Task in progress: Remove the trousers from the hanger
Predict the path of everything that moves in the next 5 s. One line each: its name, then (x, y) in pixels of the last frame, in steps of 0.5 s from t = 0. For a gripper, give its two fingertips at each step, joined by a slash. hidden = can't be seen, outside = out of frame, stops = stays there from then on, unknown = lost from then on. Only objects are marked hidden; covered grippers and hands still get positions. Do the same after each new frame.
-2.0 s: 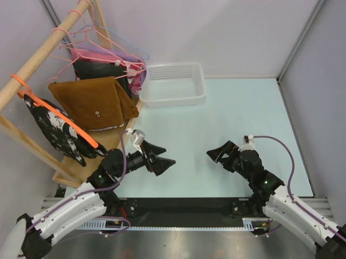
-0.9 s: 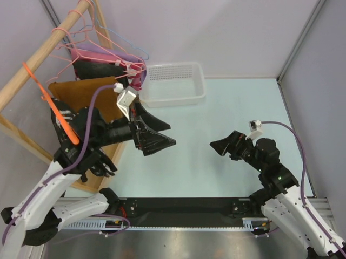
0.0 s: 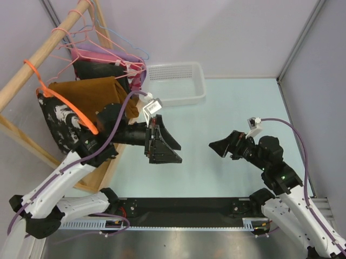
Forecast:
black and white patterned trousers: (70, 127) (74, 122) (62, 119) (62, 121) (64, 122) (76, 120) (70, 123) (74, 123) stops
orange plastic hanger: (62, 100) (65, 100) (60, 96) (60, 92) (61, 89) (71, 87) (65, 93) (66, 96) stops
robot's left gripper: (181, 149)/(181, 160) (192, 176)/(188, 189) (199, 166)/(195, 189) (134, 97)/(150, 110) (80, 108)/(100, 108) (83, 113)/(107, 111) (85, 105)/(109, 103) (100, 85)/(126, 83) (103, 76)/(127, 78) (58, 105)/(82, 101) (80, 102)/(102, 95)
robot's right gripper: (210, 144)/(222, 145) (214, 146)/(226, 147) (215, 148)/(227, 149) (215, 149)/(227, 149) (206, 147)/(218, 148) (163, 123)/(173, 111) (120, 102)/(127, 85) (107, 110)/(112, 93) (109, 112)/(116, 97) (104, 120)/(109, 102) (101, 129)/(106, 110)

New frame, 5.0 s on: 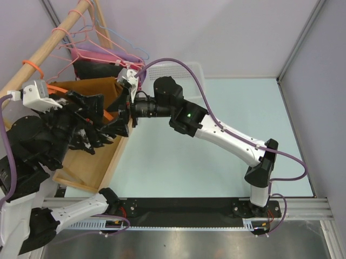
black and white patterned trousers: (75, 121) (77, 120) (77, 120) (71, 119) (70, 118) (76, 115) (85, 114) (125, 135) (161, 134) (179, 144) (189, 138)
orange plastic hanger: (67, 96) (67, 95) (66, 93) (61, 92) (62, 89) (66, 83) (73, 80) (109, 101) (153, 107) (174, 123) (180, 128)
robot's left gripper: (80, 102)/(102, 95) (82, 100)/(98, 89) (84, 99)/(95, 88) (89, 93)/(95, 88) (92, 87)/(96, 85) (93, 82)/(97, 80) (105, 88)/(107, 87) (127, 116)/(129, 115) (159, 127)/(160, 128) (172, 145)/(171, 144) (177, 143)/(177, 143)
robot's right gripper: (101, 129)/(106, 110) (98, 125)/(103, 109) (95, 118)/(98, 108) (97, 113)/(98, 110) (97, 107)/(97, 105) (96, 103)/(97, 100) (103, 113)/(104, 109) (120, 139)/(121, 136) (136, 152)/(138, 149) (148, 167)/(150, 164) (150, 178)/(152, 175)

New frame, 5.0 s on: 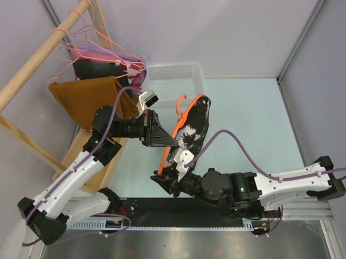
black and white patterned trousers: (189, 138) (185, 139) (173, 110) (151, 112) (157, 117) (152, 117) (158, 119) (159, 119) (156, 115) (158, 114) (152, 115)
orange plastic hanger: (180, 128) (175, 131) (161, 113) (150, 107) (148, 107) stops
robot's left gripper: (177, 143)/(177, 143) (176, 142)/(176, 142) (167, 128)/(167, 128) (158, 109)/(158, 109) (156, 105)/(156, 105) stops
robot's right gripper: (150, 178)/(152, 175) (153, 182)/(161, 173) (178, 174)/(191, 163) (163, 162)/(181, 147) (157, 147)/(174, 131) (156, 134)/(172, 122) (156, 142)/(171, 129) (159, 139)/(176, 122) (151, 133)/(168, 117) (154, 124)/(164, 117) (155, 121)/(155, 121)

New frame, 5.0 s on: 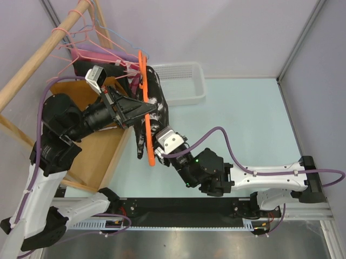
black and white patterned trousers: (152, 114) (156, 120) (167, 123) (165, 128) (160, 133) (162, 133) (161, 123) (176, 109) (194, 87) (203, 80) (180, 80)
orange plastic hanger: (146, 108) (146, 110) (150, 108) (150, 111) (146, 111) (145, 113) (143, 121) (141, 127) (140, 130) (142, 130) (144, 129)
robot's left gripper: (155, 107)/(155, 107) (152, 109)/(152, 109) (154, 109)/(154, 109) (154, 113)/(154, 113) (155, 117)/(155, 117) (157, 121)/(157, 121) (152, 136)/(152, 136) (154, 148)/(154, 148) (154, 152)/(154, 152) (154, 154)/(154, 154) (156, 154)/(156, 154)
robot's right gripper: (155, 120)/(155, 120) (159, 124)/(159, 124) (177, 123)/(177, 123) (172, 127)/(172, 127) (165, 125)/(165, 125) (165, 124)/(165, 124) (165, 123)/(166, 123) (182, 91)/(182, 91) (211, 48)/(211, 48) (212, 50)/(212, 50) (186, 42)/(186, 42)

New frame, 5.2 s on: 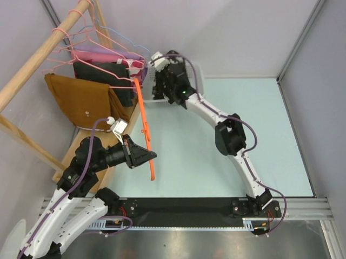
orange plastic hanger: (145, 128) (146, 130) (135, 125) (113, 132) (94, 138) (90, 138) (83, 130) (78, 123) (76, 99) (54, 104) (42, 110)
robot's left gripper: (156, 154)/(156, 154) (156, 155)/(156, 155) (147, 156)/(147, 156) (133, 170)/(133, 170) (114, 152)/(114, 152) (107, 141)/(107, 141) (103, 134)/(103, 134) (100, 137)/(97, 130) (90, 156)/(90, 161) (90, 166)/(94, 174) (88, 166)/(94, 175)
robot's right gripper: (166, 63)/(166, 63) (158, 79)/(168, 73) (170, 78)/(189, 72) (179, 128)/(198, 119) (152, 174)/(163, 152) (123, 178)/(132, 156) (114, 161)/(118, 153) (116, 148)/(118, 146) (115, 126)/(117, 124) (91, 130)/(93, 127) (83, 134)/(84, 131)

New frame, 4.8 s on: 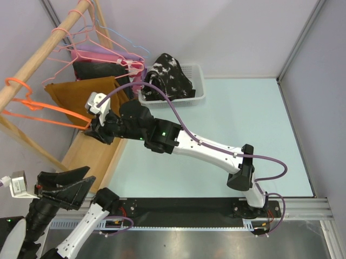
orange plastic hanger: (43, 109) (40, 113) (41, 112) (42, 110) (41, 108) (39, 108) (38, 114) (41, 120) (43, 124) (42, 127) (41, 131)
robot's left gripper: (88, 166)/(94, 175) (84, 167)/(90, 177) (79, 169)/(83, 181) (81, 168)/(86, 180) (83, 167)/(88, 179) (84, 167)/(89, 178) (82, 168)/(86, 180) (70, 172)/(70, 187) (84, 128)/(82, 135) (103, 70)/(107, 57) (102, 65)/(109, 49)
robot's right gripper: (85, 133)/(86, 130) (80, 137)/(81, 134) (81, 135)/(82, 132) (88, 135)/(89, 132) (90, 132)/(91, 129) (85, 131)/(86, 128) (80, 142)/(82, 139) (89, 167)/(101, 147) (133, 180)/(148, 160) (166, 173)/(182, 159) (180, 168)/(197, 158)

